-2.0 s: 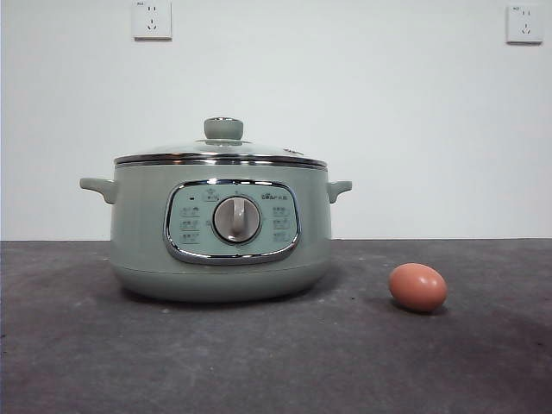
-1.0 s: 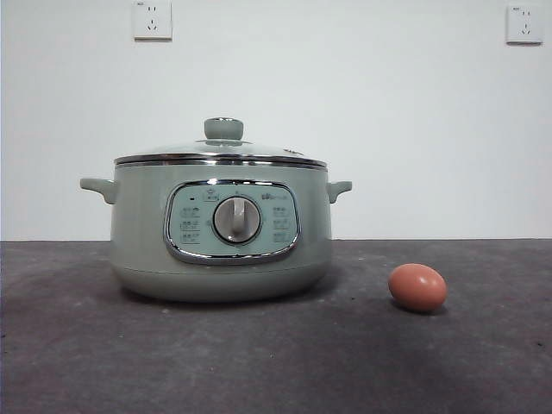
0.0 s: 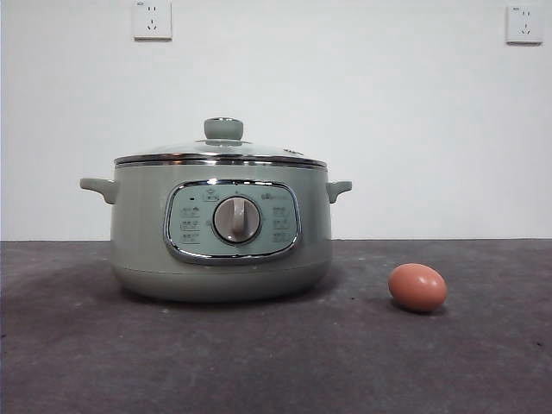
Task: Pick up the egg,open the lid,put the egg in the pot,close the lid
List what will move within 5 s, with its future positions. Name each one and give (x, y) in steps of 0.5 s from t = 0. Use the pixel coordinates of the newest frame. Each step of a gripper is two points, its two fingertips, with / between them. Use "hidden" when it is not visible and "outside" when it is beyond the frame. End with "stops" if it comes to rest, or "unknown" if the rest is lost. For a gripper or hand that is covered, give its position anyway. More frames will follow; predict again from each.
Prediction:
brown egg: (417, 287) (417, 287) (417, 287) (417, 287) (417, 287) (417, 287) (417, 287) (417, 287) (417, 287) (417, 288) (426, 251)
glass pot lid with green knob: (221, 148) (221, 148) (221, 148) (221, 148) (221, 148) (220, 144) (199, 102) (110, 2) (62, 2) hidden hidden
left gripper: outside outside (140, 45)/(191, 21) (198, 124)/(249, 107) (205, 140)/(255, 132) (207, 132)/(244, 130) (204, 109)/(241, 107) outside outside outside outside
right gripper: outside outside outside outside outside outside outside (429, 130)/(501, 162) (385, 241)/(450, 249) (391, 289)/(440, 287) (400, 261)/(445, 257)

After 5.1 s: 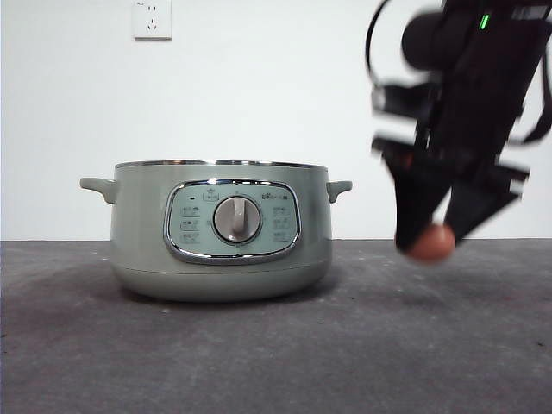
brown egg: (428, 241) (311, 48) hidden hidden hidden hidden hidden hidden hidden hidden hidden
glass pot lid with green knob: hidden hidden hidden hidden hidden (69, 10) (119, 47) (190, 104) (218, 140) (226, 144) (224, 145)
left gripper: outside outside outside outside outside outside outside (174, 83)/(216, 79) (205, 125)/(242, 122) (214, 131)/(250, 129) (212, 132)/(248, 130)
right gripper: (402, 250)/(447, 247) (289, 50)/(328, 61) (234, 160)/(271, 167) (216, 218)/(263, 221) (204, 168)/(252, 173) outside outside outside outside outside outside

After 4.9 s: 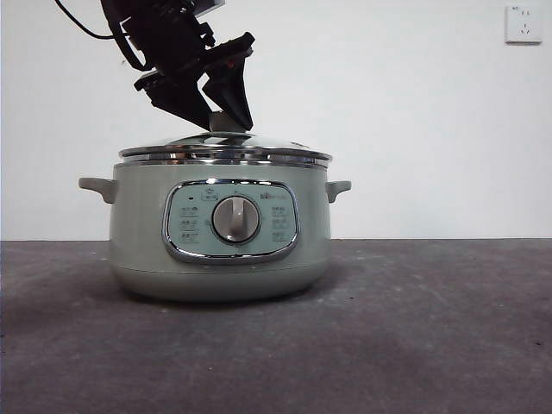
left gripper: (214, 131)/(250, 129) (207, 135)/(244, 133) (208, 137)/(245, 135) (208, 138)/(248, 136) (206, 139)/(252, 133) (161, 62)/(209, 49) outside outside outside outside outside

